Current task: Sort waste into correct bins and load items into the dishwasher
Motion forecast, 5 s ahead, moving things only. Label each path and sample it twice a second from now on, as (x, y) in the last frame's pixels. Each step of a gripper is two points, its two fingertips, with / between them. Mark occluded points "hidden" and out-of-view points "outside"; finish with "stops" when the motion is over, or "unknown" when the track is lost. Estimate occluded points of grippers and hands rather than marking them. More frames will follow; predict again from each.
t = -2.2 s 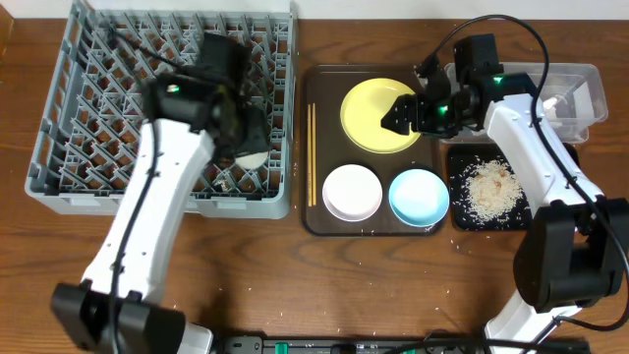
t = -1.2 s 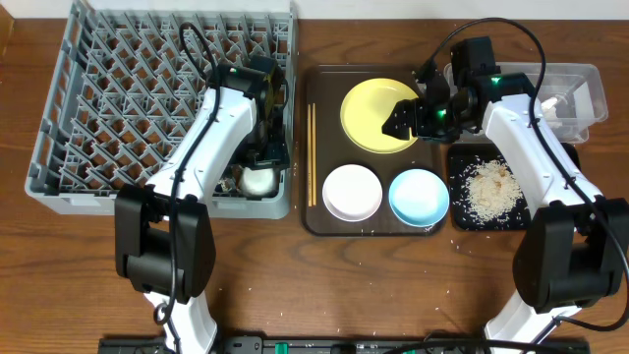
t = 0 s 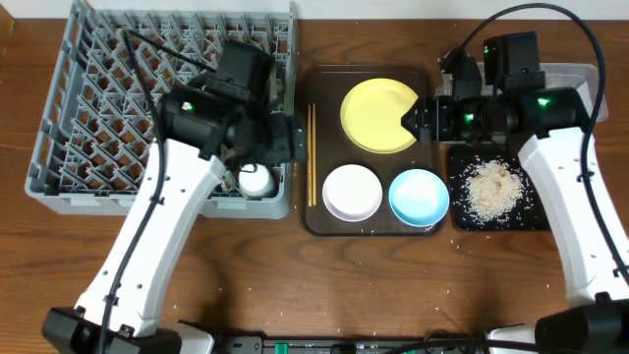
robot's left gripper: (252, 154)/(303, 146) (254, 152)/(305, 146) (254, 151)/(305, 146) (254, 149)/(305, 144) (254, 149)/(305, 144) (254, 149)/(305, 143) (273, 153)/(323, 149) (302, 163)/(349, 163) (307, 170)/(352, 171) (313, 179)/(349, 182) (321, 184)/(343, 186)
robot's right gripper: (403, 122)/(435, 121) (376, 136)/(413, 131) (366, 143)/(403, 138) (363, 144)/(400, 139) (364, 146)/(401, 141) (364, 148)/(401, 142) (364, 150)/(402, 145) (364, 150)/(402, 145) (406, 123)/(444, 127) (430, 118)/(469, 125) (430, 119)/(470, 125)

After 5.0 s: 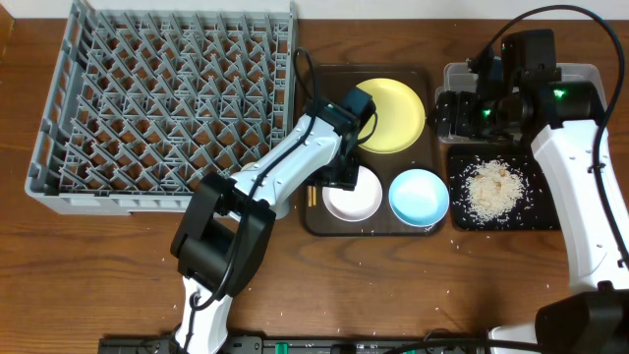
pale pink bowl: (352, 193) (354, 193) (357, 193) (355, 191) (348, 188) (348, 188) (348, 188) (348, 188) (358, 188) (351, 165) (332, 139)
robot's left gripper: (321, 184)/(343, 186) (323, 192)/(338, 193) (329, 194)/(332, 194) (327, 187)/(329, 188) (294, 139)/(296, 139) (312, 162)/(330, 163) (318, 184)/(344, 184) (320, 189)/(342, 189) (332, 194)/(341, 194) (334, 192)/(336, 192) (310, 145)/(312, 145)

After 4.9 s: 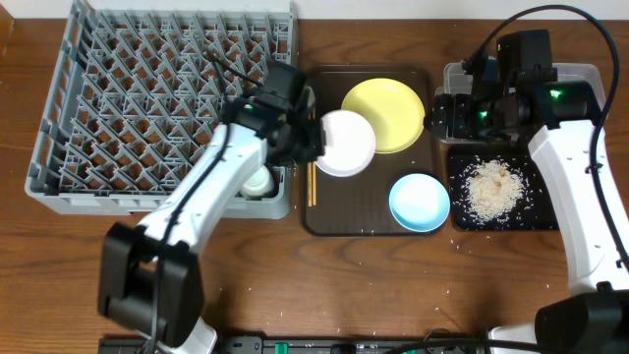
pale pink bowl: (343, 144) (264, 112) (230, 99) (227, 97) (230, 100) (237, 103) (251, 119) (256, 129) stops
robot's left gripper: (317, 151)/(319, 151) (222, 116)/(224, 116) (178, 94)/(179, 93) (210, 97)/(212, 97) (219, 104)/(220, 103) (217, 108)/(218, 108) (229, 128)/(241, 128) (253, 140)/(284, 140) (329, 169)/(362, 169) (373, 188)/(406, 192) (383, 195)/(391, 196)
robot's right gripper: (426, 121)/(466, 125) (426, 120)/(466, 124) (426, 117)/(466, 121) (426, 117)/(466, 121) (426, 117)/(466, 121) (426, 119)/(467, 124) (426, 119)/(467, 123) (426, 117)/(467, 122) (448, 103)/(490, 113) (504, 99)/(549, 117) (503, 100)/(548, 119)

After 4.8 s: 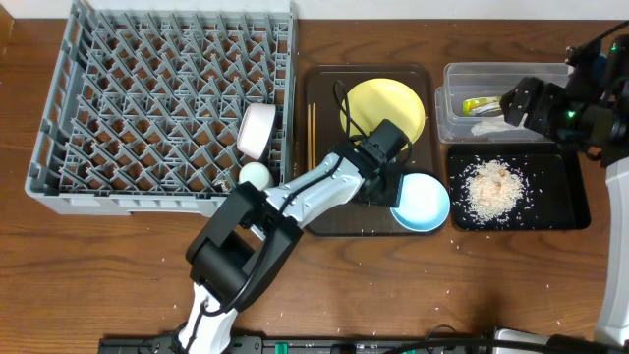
light blue bowl: (420, 203) hidden hidden hidden (232, 54) (242, 62) (258, 71) (260, 82) (264, 84) stops
robot's left gripper: (375, 194)/(398, 197) (376, 195)/(377, 195) (292, 99)/(293, 99) (216, 45)/(217, 45) (211, 54)/(213, 54) (214, 59)/(216, 59) (244, 67)/(256, 68) (244, 68)/(266, 72) (253, 55)/(287, 65) (293, 110)/(327, 110) (326, 124)/(355, 121)

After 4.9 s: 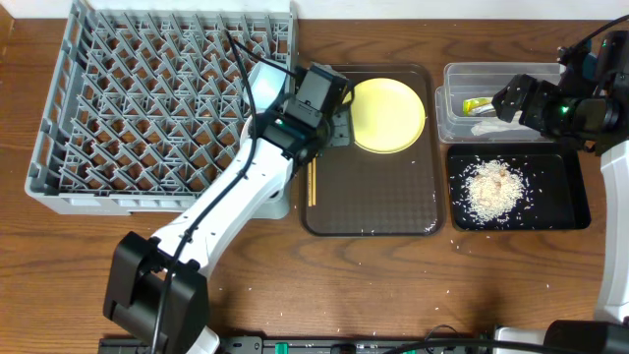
yellow plate: (382, 116) (382, 116) (382, 116) (382, 116) (382, 116) (378, 124) (374, 130) (374, 130) (380, 130) (388, 128) (385, 110)
robot's left gripper: (319, 124)/(349, 120) (332, 133)/(360, 130) (336, 115)/(364, 113) (331, 123)/(353, 120) (337, 138)/(356, 135) (340, 163)/(359, 162) (326, 144)/(350, 140) (328, 131)/(351, 123) (340, 135)/(358, 128) (348, 137)/(349, 137) (347, 111)/(348, 111)

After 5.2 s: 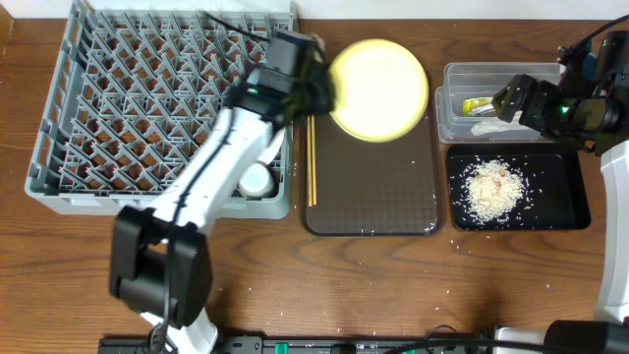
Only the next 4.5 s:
yellow plate: (378, 89) (248, 41) (196, 61) (179, 79) stops
robot's left gripper: (329, 92)/(331, 92) (195, 53)/(197, 53) (150, 71)/(152, 70) (168, 73)/(170, 73) (194, 72)/(202, 72) (210, 70)/(212, 69) (222, 82)/(224, 82) (227, 90)/(229, 90) (221, 75)/(222, 75) (214, 84)/(216, 84)

